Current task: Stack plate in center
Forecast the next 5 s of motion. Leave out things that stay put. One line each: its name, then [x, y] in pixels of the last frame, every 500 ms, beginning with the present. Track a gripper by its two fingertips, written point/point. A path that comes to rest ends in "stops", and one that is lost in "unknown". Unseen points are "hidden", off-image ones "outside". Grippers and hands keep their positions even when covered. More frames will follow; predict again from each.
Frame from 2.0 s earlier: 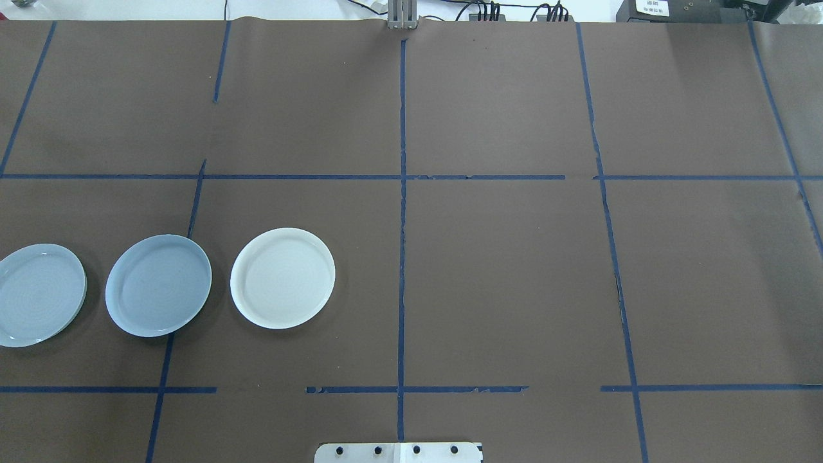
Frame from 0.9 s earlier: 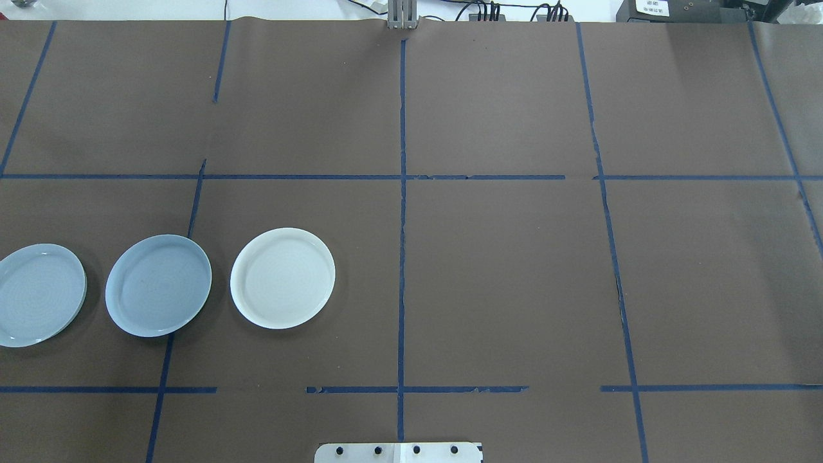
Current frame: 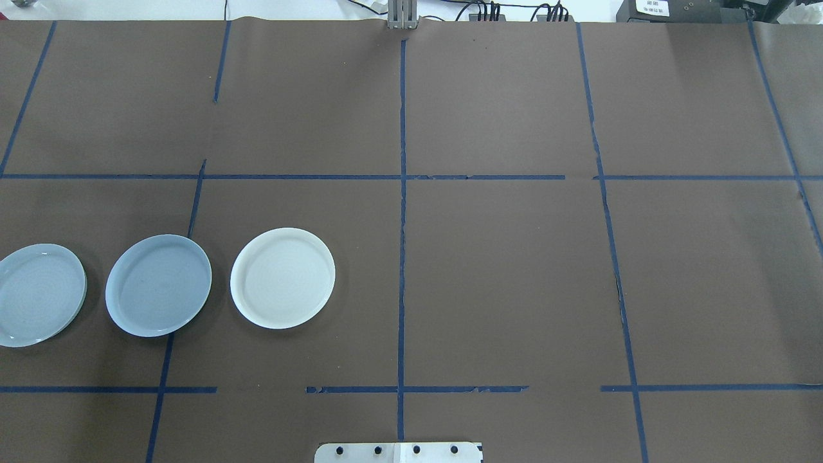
light blue plate: [33, 295] [33, 295] [33, 295] [33, 295] [39, 303] [33, 287] [34, 258] [90, 243] [143, 253] [153, 262] [143, 275]
black robot gripper: outside outside outside [6, 297]/[0, 306] [3, 297]/[0, 302] outside outside [43, 249]/[41, 254] [96, 261]/[94, 265] [107, 271]/[105, 275] [98, 283]/[95, 287]

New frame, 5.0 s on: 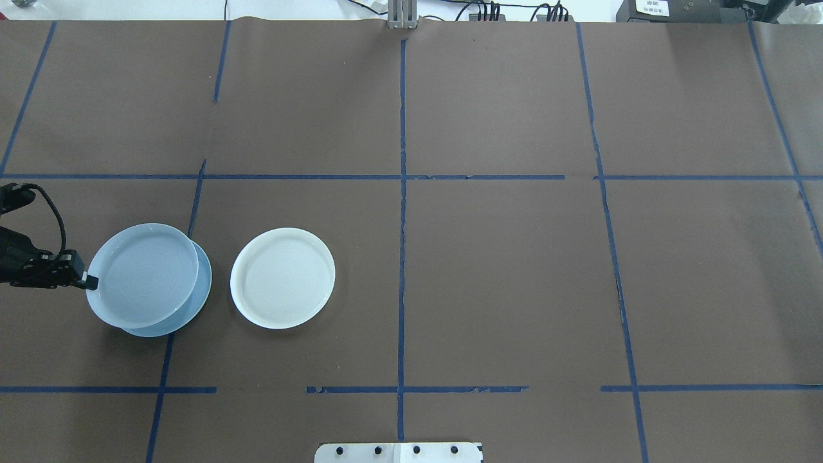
light blue plate: [143, 275] [148, 283] [157, 286] stops
black robot gripper: [98, 283]/[95, 287] [103, 288]/[100, 293] [116, 282]/[106, 290] [153, 261]/[112, 277] [230, 272]/[186, 292] [269, 277]/[224, 302] [269, 280]/[231, 303] [259, 295]/[239, 309] [251, 309]/[246, 315] stops

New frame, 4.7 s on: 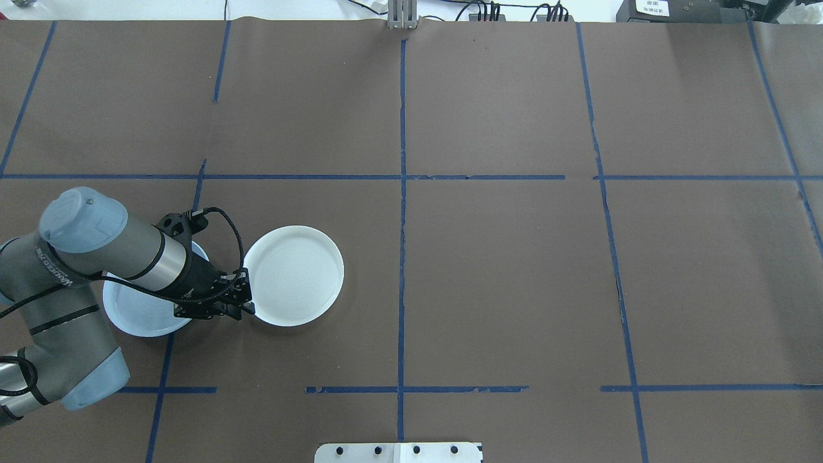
white plate: [292, 275] [293, 279] [294, 282] [297, 285] [257, 281] [190, 282] [159, 279] stops
black robot gripper: [253, 311]/[242, 318] [253, 311]/[245, 316] [252, 309]/[248, 314] [251, 303]/[247, 309] [208, 299]/[204, 304] [138, 294]/[135, 300] [108, 289]/[106, 294] [101, 290]/[97, 295] [99, 282]/[84, 289] [80, 260]/[41, 268] outside

